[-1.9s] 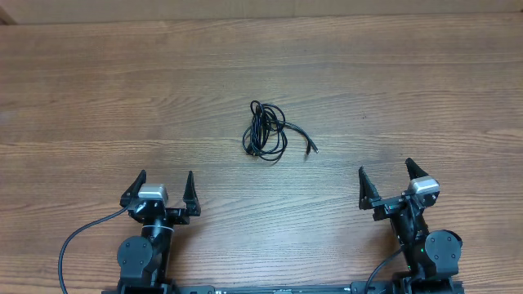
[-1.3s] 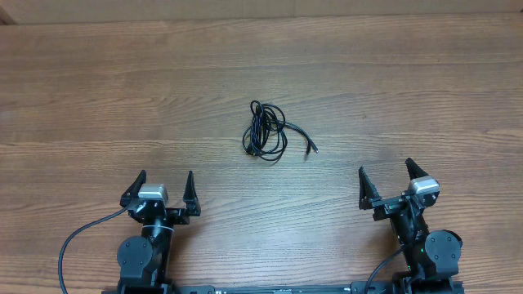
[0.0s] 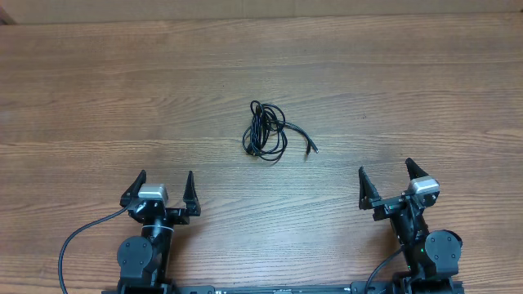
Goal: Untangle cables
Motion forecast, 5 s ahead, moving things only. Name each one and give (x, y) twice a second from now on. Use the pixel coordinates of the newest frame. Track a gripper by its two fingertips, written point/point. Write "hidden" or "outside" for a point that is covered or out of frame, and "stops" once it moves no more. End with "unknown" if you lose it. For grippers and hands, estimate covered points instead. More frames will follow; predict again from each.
robot's left gripper: (146, 172)/(190, 173) (146, 172)/(190, 173) (147, 172)/(190, 173) (147, 172)/(190, 173) (146, 173)/(190, 173) (147, 172)/(190, 173) (147, 172)/(190, 173) (146, 173)/(190, 173) (145, 172)/(189, 172) (161, 176)/(202, 182) (158, 167)/(203, 167)

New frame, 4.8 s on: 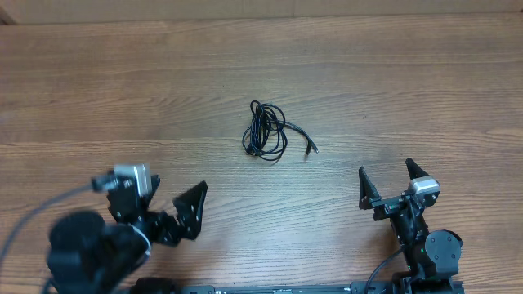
robot's left gripper: (159, 178)/(202, 182) (178, 142)/(217, 135) (223, 150)/(223, 150) (228, 131)/(230, 131) (222, 126)/(239, 123) (235, 129)/(248, 127) (244, 146)/(256, 144) (244, 140)/(258, 139) (252, 143)/(254, 143) (256, 149)/(256, 149) (254, 151)/(255, 151)
robot's right gripper: (363, 170)/(406, 160) (363, 170)/(406, 160) (363, 170)/(406, 160) (357, 174)/(397, 159) (373, 129)/(420, 111) (347, 81)/(384, 72) (328, 86)/(348, 80) (317, 107)/(336, 107) (309, 115)/(324, 119) (300, 121)/(307, 123) (264, 121)/(273, 121)

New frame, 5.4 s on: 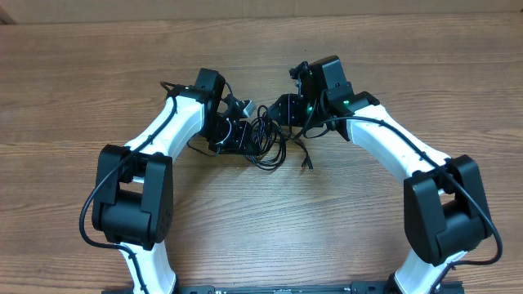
tangled black cables: (270, 140) (270, 142) (271, 145) (272, 150) (273, 154) (272, 156) (270, 156) (268, 156) (260, 153) (264, 155) (271, 157)
robot's left gripper: (254, 152)/(255, 152) (254, 153)/(256, 153) (256, 155)/(258, 155) (240, 155)/(257, 155) (242, 142)/(269, 143) (250, 147)/(267, 148) (252, 153)/(253, 153) (247, 153)/(248, 153) (239, 152)/(240, 152) (250, 154)/(251, 154) (256, 155)/(263, 156)
robot's right gripper: (269, 114)/(279, 114) (263, 121)/(273, 121) (272, 115)/(273, 115) (277, 124)/(277, 124) (277, 125)/(277, 125) (277, 124)/(277, 124) (278, 128)/(278, 128) (283, 138)/(283, 138) (314, 112)/(314, 112) (292, 117)/(306, 120) (289, 130)/(289, 130)

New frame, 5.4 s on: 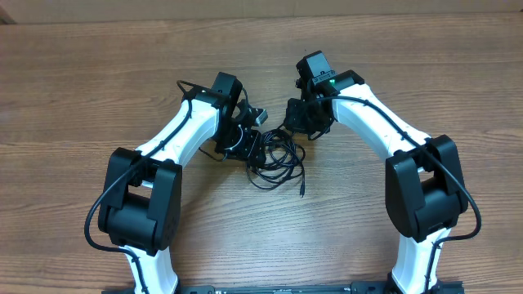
tangled black cables: (276, 159) (275, 155) (276, 150) (272, 142) (267, 138) (277, 133) (298, 132) (331, 131) (329, 131) (314, 128) (270, 126)
robot's left gripper: (253, 159)/(264, 161) (250, 166)/(250, 166) (220, 166)/(220, 166) (179, 170)/(179, 170) (141, 179)/(141, 179) (144, 184)/(144, 183) (125, 190)/(125, 190) (112, 182)/(112, 181) (104, 176)/(104, 176) (104, 182)/(121, 156) (164, 156)/(185, 132)
robot's right gripper: (292, 129)/(292, 129) (292, 128)/(292, 128) (306, 117)/(306, 117) (333, 113)/(333, 113) (343, 111)/(343, 111) (373, 103)/(373, 103) (412, 109)/(412, 109) (448, 116)/(448, 116) (432, 121)/(432, 121) (409, 121)/(409, 121) (333, 124)/(333, 124)

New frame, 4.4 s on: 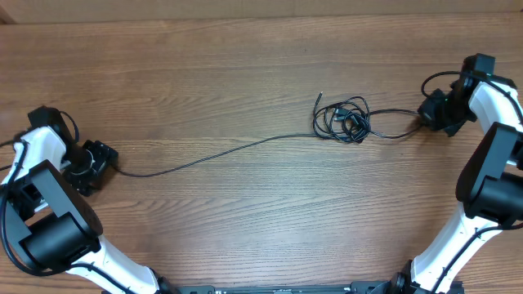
tangled black cables: (324, 128) (274, 127) (253, 123) (253, 123) (254, 123) (249, 126) (235, 141) (230, 148) (232, 150) (233, 156) (232, 161)
robot's left gripper: (101, 189)/(118, 164) (151, 160)/(171, 137) (202, 132)/(219, 114) (206, 116)/(212, 105) (218, 110)/(218, 110) (217, 124)/(217, 124) (190, 152)/(190, 152) (163, 162)/(163, 162) (146, 169)/(146, 169) (129, 176)/(130, 176) (122, 179)/(122, 179)
robot's right gripper: (419, 122)/(419, 122) (346, 123)/(346, 123) (305, 133)/(305, 133) (306, 133)/(306, 133) (306, 133)/(306, 133) (307, 134)/(307, 134) (324, 138)/(324, 138) (358, 123)/(358, 123) (394, 122)/(394, 122) (434, 127)/(434, 127) (423, 120)/(434, 128)

